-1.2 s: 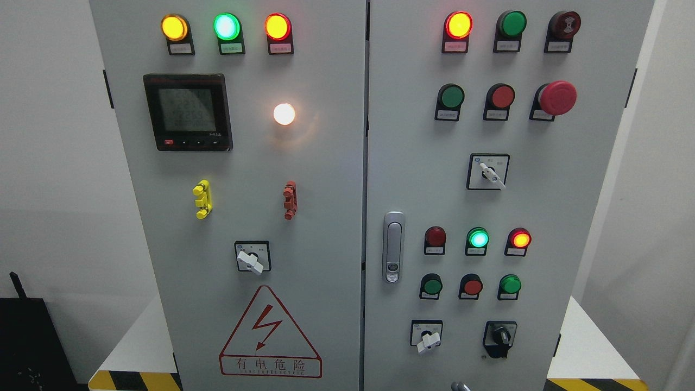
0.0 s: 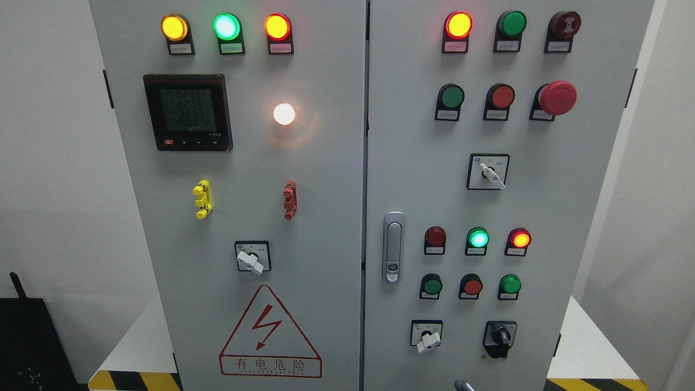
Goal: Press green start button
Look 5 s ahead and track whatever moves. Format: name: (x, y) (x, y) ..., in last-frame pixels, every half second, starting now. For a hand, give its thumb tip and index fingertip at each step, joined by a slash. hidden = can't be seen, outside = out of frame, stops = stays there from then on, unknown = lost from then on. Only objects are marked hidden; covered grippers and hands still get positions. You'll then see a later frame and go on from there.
robot hand: (445, 390)/(457, 383) (444, 390)/(460, 368) (442, 390)/(463, 352) (437, 390)/(458, 336) (428, 390)/(449, 328) (424, 381)/(445, 320) (423, 367)/(443, 310) (423, 354)/(441, 299) (420, 347)/(437, 291) (417, 343)/(434, 287) (415, 340)/(432, 285)

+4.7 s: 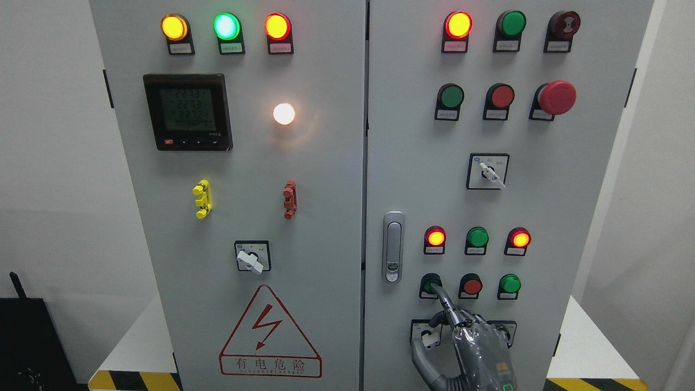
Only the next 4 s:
robot hand: (416, 341)/(432, 286) (415, 339)/(431, 285) (416, 341)/(432, 286) (418, 346)/(432, 291) (427, 356)/(443, 302) (444, 363)/(461, 311) (452, 367)/(470, 315) (457, 377)/(475, 325) (458, 387)/(468, 327)

